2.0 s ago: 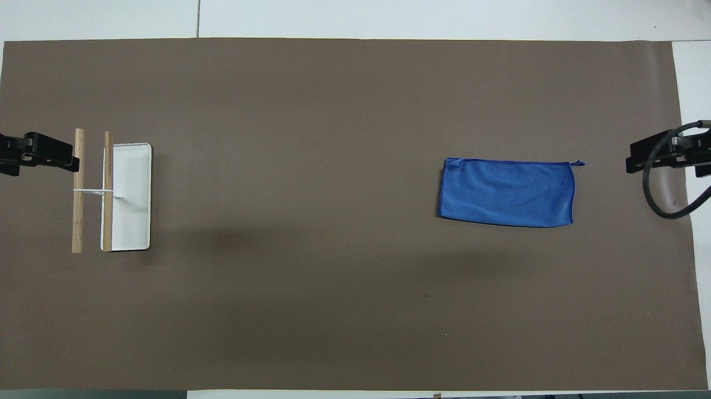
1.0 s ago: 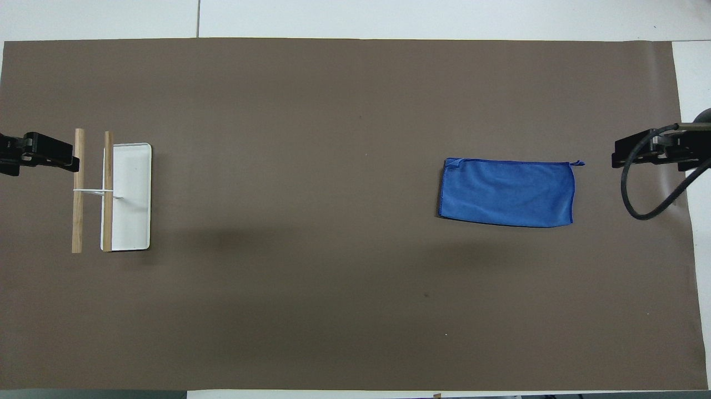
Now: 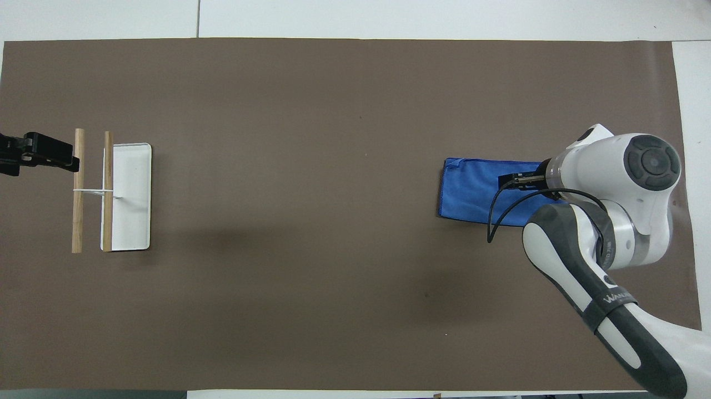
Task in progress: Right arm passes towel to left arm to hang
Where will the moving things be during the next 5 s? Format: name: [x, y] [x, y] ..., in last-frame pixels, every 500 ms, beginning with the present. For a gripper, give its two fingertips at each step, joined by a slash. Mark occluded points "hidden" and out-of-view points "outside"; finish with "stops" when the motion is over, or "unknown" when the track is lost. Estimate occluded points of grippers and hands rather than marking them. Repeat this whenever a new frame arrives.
blue towel: [508, 193] [508, 193] [513, 192] [508, 188] [457, 159] [364, 129] [284, 118] [261, 129] [249, 132] [242, 137] [243, 137]
robot's left gripper: [75, 165]/[19, 170] [75, 165]/[19, 170] [75, 165]/[19, 170] [75, 165]/[19, 170] [75, 165]/[19, 170] [77, 165]/[21, 169] [98, 154]/[45, 166] [176, 127]/[145, 167] [228, 113]/[215, 162] [233, 126]/[230, 138] [212, 109]/[212, 110]
robot's right gripper: [545, 181]/[504, 182] [531, 186]/[493, 189] [523, 186]/[509, 188] [521, 184]/[518, 184] [472, 155]/[469, 155] [370, 116]/[367, 114] [298, 107]/[296, 103] [270, 117]/[268, 113] [260, 119]/[259, 116] stops

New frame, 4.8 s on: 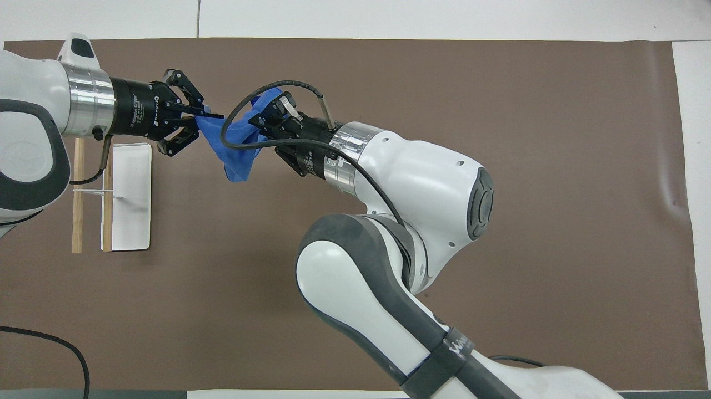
blue towel: [239, 134] [247, 144] [163, 139] [131, 171] [89, 170] [89, 173] [99, 174] [110, 174] stops
robot's left gripper: [221, 117]/[221, 118] [190, 108]/[190, 109] [120, 115]/[120, 115] [77, 146]/[77, 147] [2, 161]/[1, 162] [1, 167]/[1, 168] [10, 180]/[10, 197] [10, 162]/[3, 200] [66, 151]/[36, 178] [110, 159]/[70, 177] [99, 161]/[50, 172]
robot's right gripper: [256, 124]/[254, 120] [274, 124]/[262, 101] [390, 108]/[355, 88] [486, 122]/[444, 120] [572, 151]/[521, 149] [657, 174]/[595, 166] [661, 176]/[600, 167] [658, 175]/[597, 166] [657, 180]/[596, 171] [668, 181]/[606, 171] [666, 177]/[604, 170]

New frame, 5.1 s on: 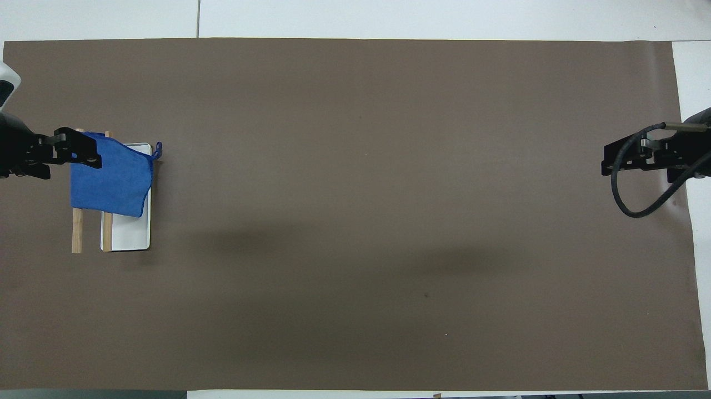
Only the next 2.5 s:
robot's left gripper: [98, 162]/[50, 172] [96, 173]/[47, 181] [85, 176]/[34, 176] [85, 175]/[28, 174] stops
robot's right gripper: [669, 173]/[607, 167] [689, 166]/[627, 161] [684, 166]/[622, 161] stops

